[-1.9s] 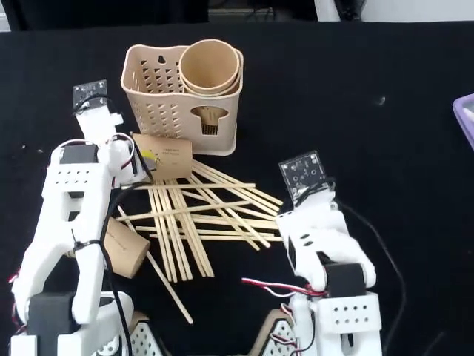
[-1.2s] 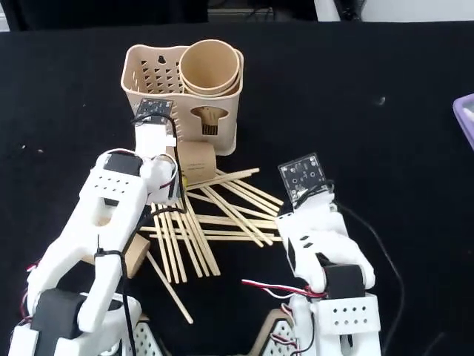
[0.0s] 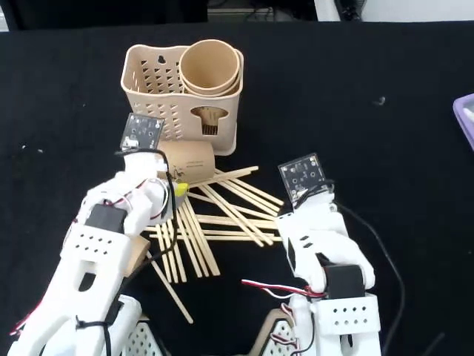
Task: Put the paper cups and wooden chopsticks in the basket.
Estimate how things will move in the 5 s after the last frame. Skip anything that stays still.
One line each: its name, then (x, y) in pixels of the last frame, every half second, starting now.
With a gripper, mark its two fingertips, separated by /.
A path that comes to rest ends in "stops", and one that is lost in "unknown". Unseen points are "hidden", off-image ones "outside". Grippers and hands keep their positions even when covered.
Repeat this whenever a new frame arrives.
brown paper cup: (184, 162) (181, 160) (180, 159) (180, 159) (182, 158) (185, 159) (175, 156) (133, 143) (120, 74) (155, 27) (180, 25)
left gripper: (187, 186)/(159, 172) (182, 178)/(149, 166) (180, 170)/(145, 161) (179, 167)/(144, 159) (180, 169)/(148, 161) (183, 177)/(160, 167) (172, 179)/(162, 172) (135, 169)/(127, 165) (125, 108)/(116, 103) (157, 64)/(149, 56) (178, 61)/(170, 52)

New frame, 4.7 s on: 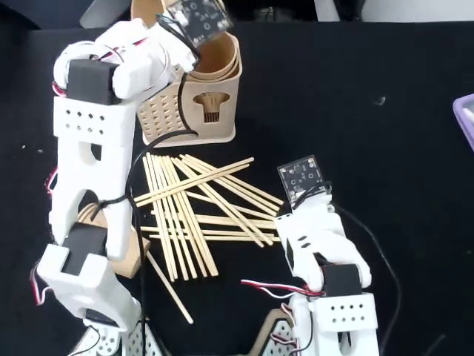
brown paper cup: (175, 22) (183, 27) (191, 31) (199, 36) (205, 43) (210, 59) stops
left gripper: (175, 59)/(167, 50) (180, 62)/(172, 52) (186, 64)/(178, 54) (191, 66)/(184, 56) (213, 60)/(200, 50) (214, 62)/(194, 44) (224, 53)/(196, 41) (228, 52)/(200, 40) (231, 51)/(203, 39) (149, 98)/(125, 93) (69, 162)/(51, 163)

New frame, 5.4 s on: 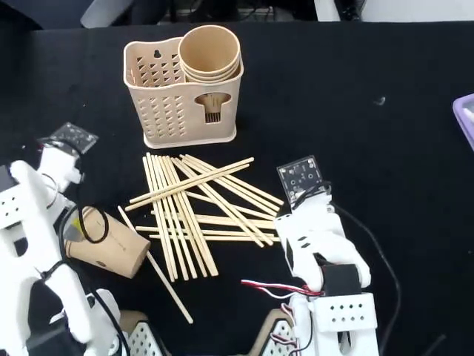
nested pair of brown paper cups: (106, 243) (107, 243) (120, 237) (120, 238) (121, 240) (122, 240) (121, 245) (120, 249) (119, 251) (127, 251) (141, 252)
left gripper: (84, 231)/(70, 222) (84, 235)/(73, 226) (93, 260)/(83, 236) (86, 250)/(78, 232) (85, 237)/(78, 226) (102, 227)/(93, 221) (106, 228)/(97, 224) (82, 222)/(73, 219) (44, 208)/(34, 208) (96, 234)/(87, 231) (129, 225)/(120, 224)
right gripper: (288, 212)/(298, 209) (286, 214)/(296, 211) (286, 214)/(296, 211) (286, 214)/(296, 211) (286, 214)/(296, 211) (286, 214)/(296, 211) (286, 214)/(296, 211) (286, 214)/(296, 211) (286, 214)/(296, 211) (241, 242)/(250, 234) (243, 232)/(252, 225)

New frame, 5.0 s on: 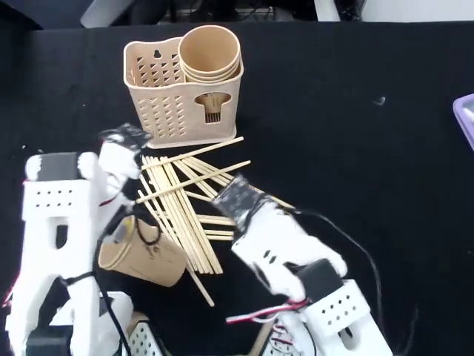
nested pair of brown paper cups: (141, 252) (156, 259) (162, 265) (156, 269) (157, 271) (158, 271) (160, 266) (158, 217) (167, 99) (186, 44) (189, 40)
left gripper: (129, 225)/(120, 224) (172, 233)/(162, 231) (189, 233)/(179, 231) (172, 230)/(162, 228) (164, 237)/(151, 232) (160, 251)/(141, 241) (152, 264)/(132, 252) (142, 210)/(131, 206) (150, 95)/(141, 96) (172, 40)/(162, 42) (175, 37)/(166, 39)
right gripper: (243, 232)/(252, 225) (286, 213)/(297, 210) (313, 202)/(324, 201) stops

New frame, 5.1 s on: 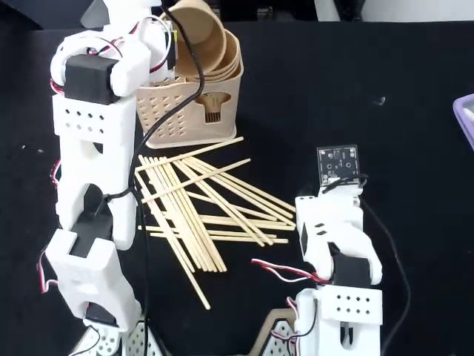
nested pair of brown paper cups: (190, 39) (215, 59) (204, 56) (211, 49) (213, 48) (211, 52) (210, 55) stops
left gripper: (176, 36)/(166, 38) (201, 55)/(191, 55) (191, 52)/(181, 52) (203, 26)/(179, 37) (193, 23)/(162, 35) (169, 34)/(134, 41) (145, 45)/(106, 47) (114, 128)/(86, 128) (88, 235)/(76, 237) (96, 245)/(84, 248) (96, 245)/(84, 248)
right gripper: (311, 202)/(322, 201) (311, 202)/(322, 201) (311, 202)/(322, 201) (311, 202)/(322, 201) (311, 202)/(322, 201) (311, 201)/(322, 200) (310, 201)/(322, 200) (264, 211)/(278, 202) (193, 224)/(214, 204) (163, 220)/(192, 199) (187, 209)/(209, 191)

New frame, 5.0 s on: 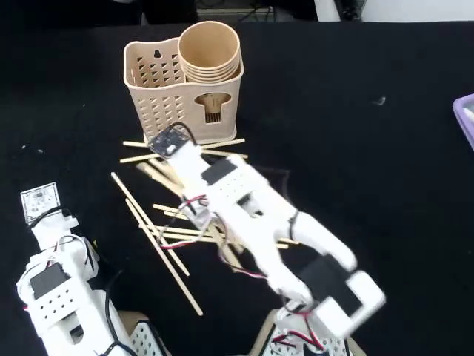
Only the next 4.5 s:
right gripper: (187, 209)/(209, 191) (230, 217)/(246, 202) (228, 218)/(244, 202) (230, 222)/(244, 206) (234, 221)/(248, 206) (237, 220)/(251, 206) (235, 221)/(248, 207) (234, 222)/(245, 209) (232, 228)/(243, 215) (230, 236)/(241, 221)

